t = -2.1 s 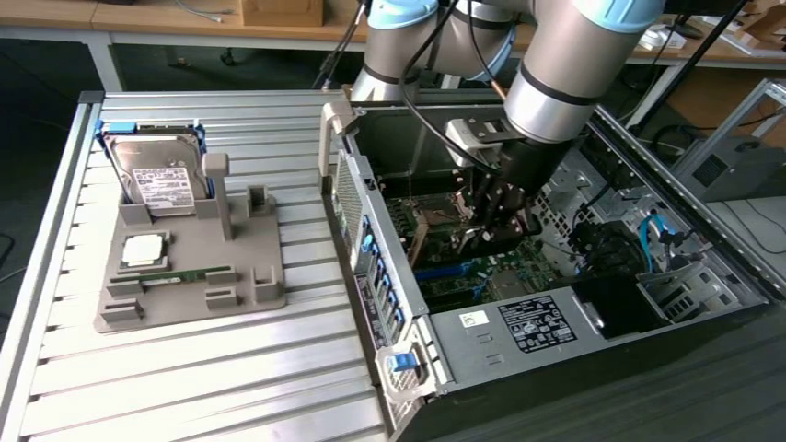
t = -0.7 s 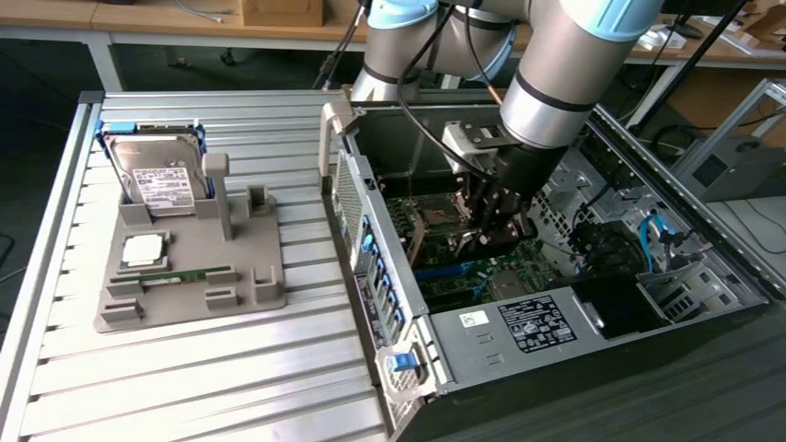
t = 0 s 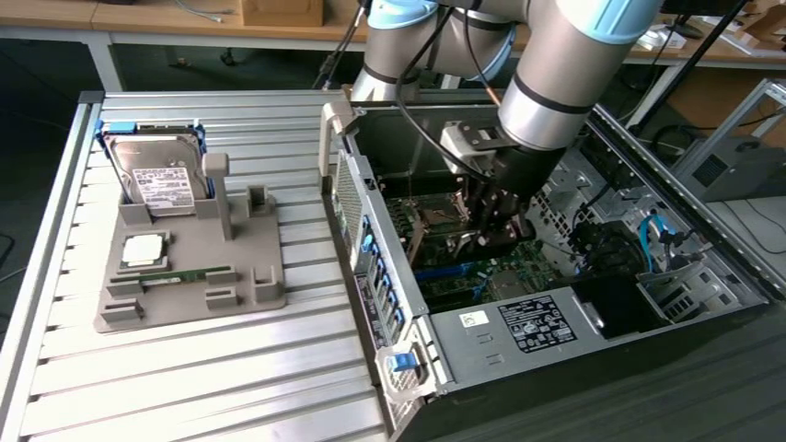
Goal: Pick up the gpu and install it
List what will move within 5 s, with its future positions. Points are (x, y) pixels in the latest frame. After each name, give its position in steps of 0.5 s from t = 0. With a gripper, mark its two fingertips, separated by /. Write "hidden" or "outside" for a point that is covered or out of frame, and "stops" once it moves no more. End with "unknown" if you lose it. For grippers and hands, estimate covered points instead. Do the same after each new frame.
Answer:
black graphics card: (481, 247) (480, 248) (478, 249) (473, 250) (467, 252) (464, 252) (461, 252) stops
gripper: (469, 237)/(474, 247) (467, 238)/(473, 248) (466, 239)/(472, 249) (462, 241)/(467, 251) (455, 241)/(460, 251) (450, 240)/(455, 251) (447, 241)/(452, 251) stops

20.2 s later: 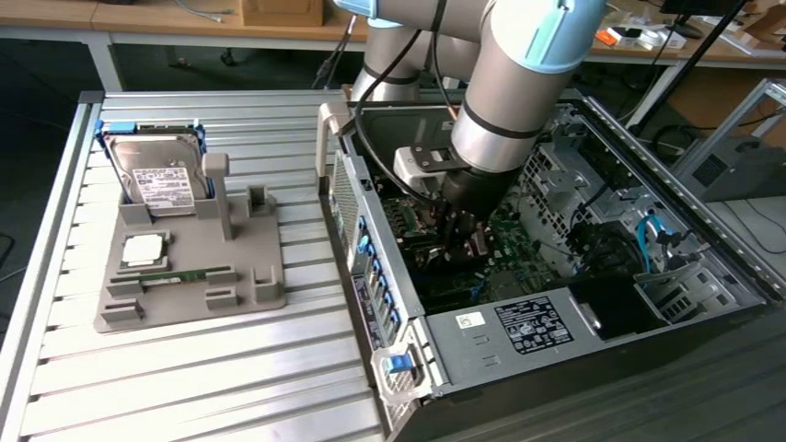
gripper: (434, 252)/(439, 262) (434, 252)/(439, 262) (433, 250)/(440, 265) (432, 245)/(442, 268) (436, 236)/(446, 260) (440, 224)/(450, 247) (445, 230)/(448, 238) (458, 232)/(458, 232) (475, 230)/(475, 231) (489, 229)/(489, 229) (493, 228)/(493, 228)

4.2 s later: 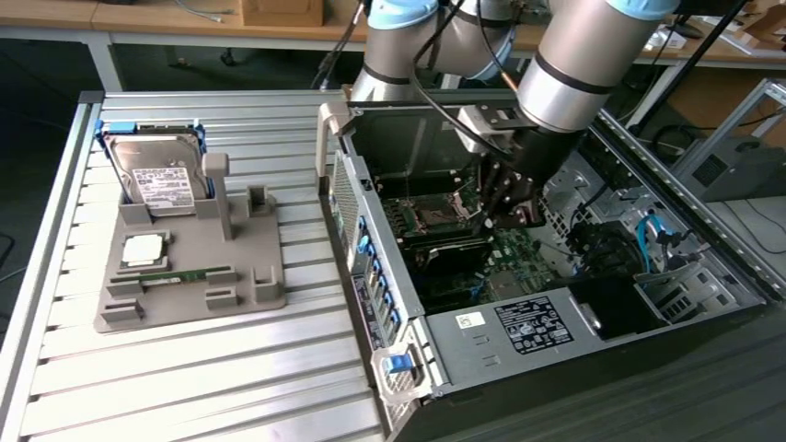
gripper: (481, 230)/(481, 230) (493, 228)/(493, 229) (493, 228)/(493, 228) (491, 228)/(492, 229) (471, 232)/(471, 232) (454, 234)/(454, 235) (440, 233)/(440, 233) (428, 236)/(428, 237) (424, 240)/(424, 240) (419, 241)/(419, 242) (418, 244)/(418, 244)

